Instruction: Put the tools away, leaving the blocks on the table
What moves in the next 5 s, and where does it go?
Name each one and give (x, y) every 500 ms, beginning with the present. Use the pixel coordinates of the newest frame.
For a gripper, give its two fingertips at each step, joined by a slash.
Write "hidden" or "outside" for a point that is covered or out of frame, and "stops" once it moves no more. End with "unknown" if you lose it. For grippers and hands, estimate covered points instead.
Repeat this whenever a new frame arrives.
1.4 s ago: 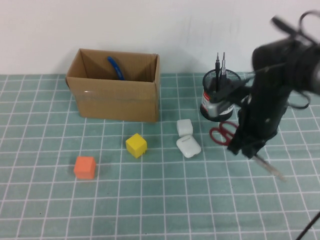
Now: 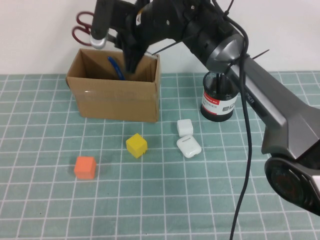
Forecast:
red-handled scissors: (109, 38) (107, 48) (106, 58) (113, 65) (112, 78) hidden hidden hidden hidden hidden hidden
robot's right gripper: (118, 44)/(119, 41) (111, 53)/(112, 50) (111, 61)/(112, 58) (120, 68)/(121, 65) (120, 71)/(121, 63) (121, 60)/(125, 49) outside outside outside outside outside

